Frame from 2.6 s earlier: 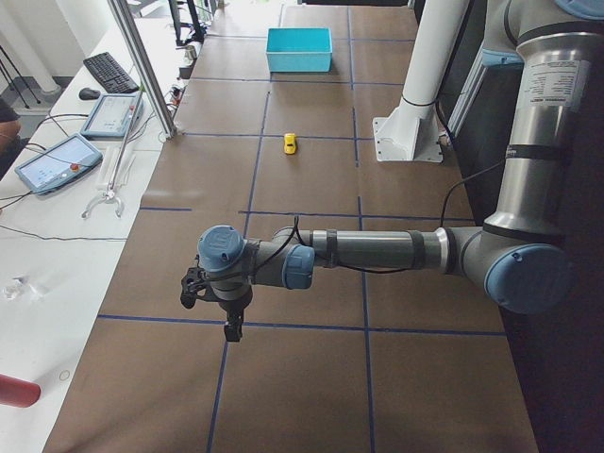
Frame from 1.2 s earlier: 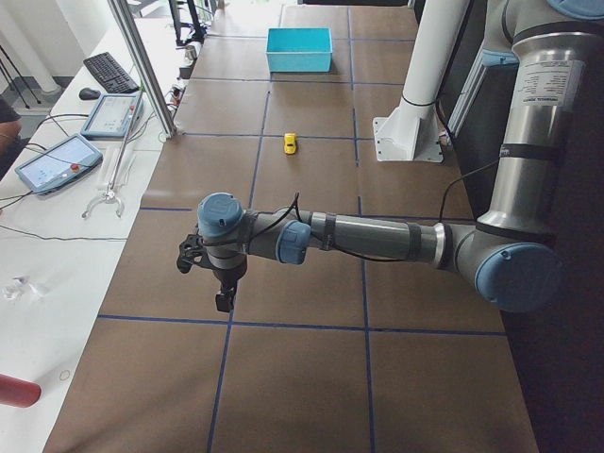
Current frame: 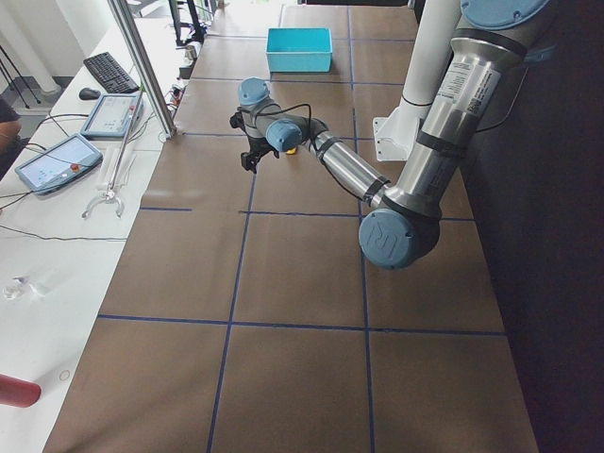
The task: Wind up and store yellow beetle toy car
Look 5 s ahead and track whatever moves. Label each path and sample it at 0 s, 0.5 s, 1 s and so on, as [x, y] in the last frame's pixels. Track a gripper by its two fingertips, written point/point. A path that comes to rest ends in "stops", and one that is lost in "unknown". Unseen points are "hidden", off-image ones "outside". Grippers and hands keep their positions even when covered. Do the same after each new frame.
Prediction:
yellow beetle toy car: [290, 143] [290, 143] [290, 143] [290, 143] [290, 143] [290, 143] [290, 143] [291, 139] [292, 135] [295, 128] [296, 125]
robot's left gripper: [254, 173]/[275, 159] [279, 140]/[300, 132] [289, 108]/[309, 101] [289, 107]/[311, 104] [278, 116]/[299, 118] [277, 127]/[297, 129] [278, 134]/[298, 135] [285, 137]/[301, 138] [289, 132]/[300, 133] [290, 119]/[301, 119] [293, 118]/[303, 118]

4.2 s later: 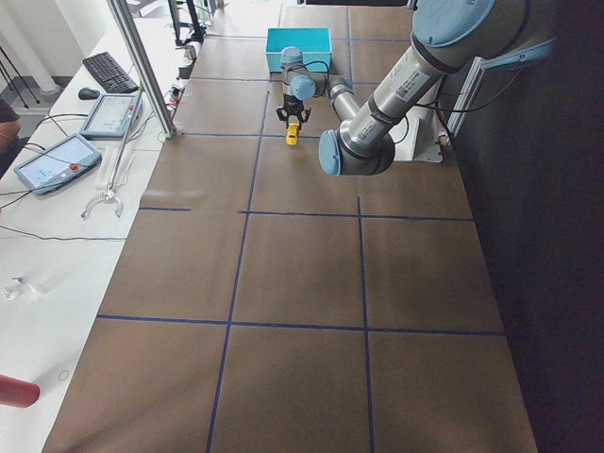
yellow beetle toy car: [293, 134] [296, 125] [296, 126] [296, 127] [295, 128] [295, 130] [295, 133] [294, 136] [293, 140] [293, 144] [293, 148]
robot's left gripper: [289, 127]/[300, 128] [292, 118]/[303, 118] [292, 118]/[303, 118] [291, 119]/[302, 120] [291, 121]/[302, 122] [291, 123]/[302, 124] [291, 125]/[302, 126] [290, 129]/[301, 129] [288, 133]/[299, 134] [289, 137]/[300, 138] [289, 141]/[300, 142]

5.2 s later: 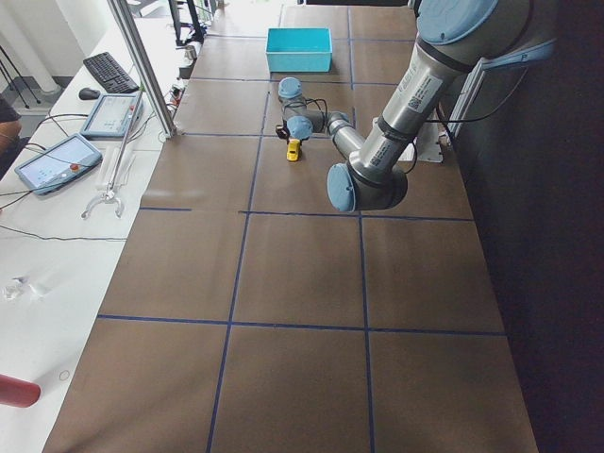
yellow beetle toy car: [293, 149] [293, 154] [293, 157] [294, 161] hidden hidden hidden hidden [327, 76] stops
robot's left gripper: [289, 143]/[300, 143] [289, 147]/[300, 147] [289, 150]/[300, 151] [291, 153]/[303, 154] [291, 155]/[303, 156] [291, 156]/[302, 157] [285, 155]/[306, 158] [285, 156]/[306, 158] [285, 156]/[306, 159] [278, 157]/[300, 159] [261, 166]/[284, 165]

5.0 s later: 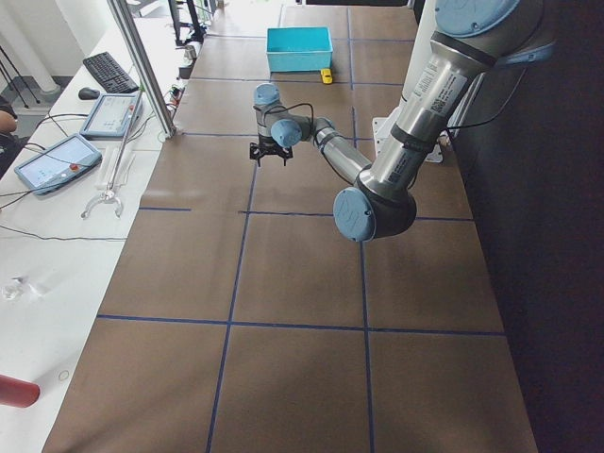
robot's left gripper: [260, 166]/[283, 165] [239, 192]/[263, 185] [229, 244]/[253, 228] [242, 308]/[261, 282] [252, 334]/[261, 300] [255, 342]/[257, 306] stops
robot's right gripper: [297, 2]/outside [295, 4]/outside [295, 22]/[284, 16] [302, 43]/[287, 38] [312, 53]/[294, 50] [320, 60]/[302, 59] [329, 64]/[311, 64] [333, 68]/[315, 68] [336, 70]/[319, 70] stops

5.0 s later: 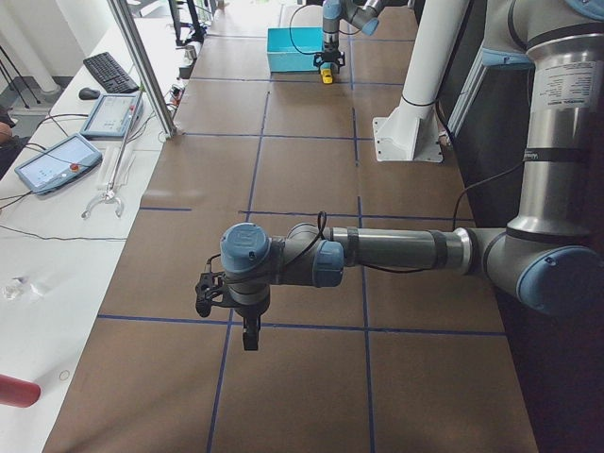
yellow beetle toy car: [327, 76] [327, 75] [328, 74] [322, 60] [314, 45] [307, 33] [301, 40] [303, 46] [304, 50] stops
robot's right gripper: [337, 73]/[320, 73] [335, 75]/[323, 76] [333, 74]/[324, 74] [327, 64]/[318, 64] [314, 44]/[305, 44] [311, 32]/[302, 33] [305, 42]/[297, 42] [307, 51]/[299, 51] [308, 53]/[298, 54] [308, 49]/[291, 50] [301, 27]/[285, 25]

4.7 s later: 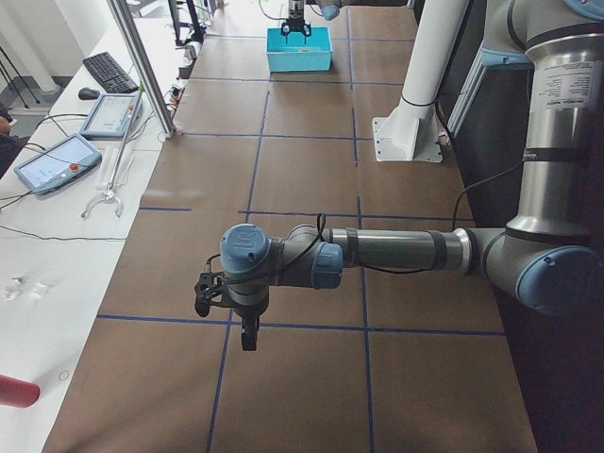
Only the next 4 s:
robot's right gripper: [304, 43]/[287, 43] [301, 19]/[285, 15] [302, 9]/[293, 2] [303, 4]/outside outside stops

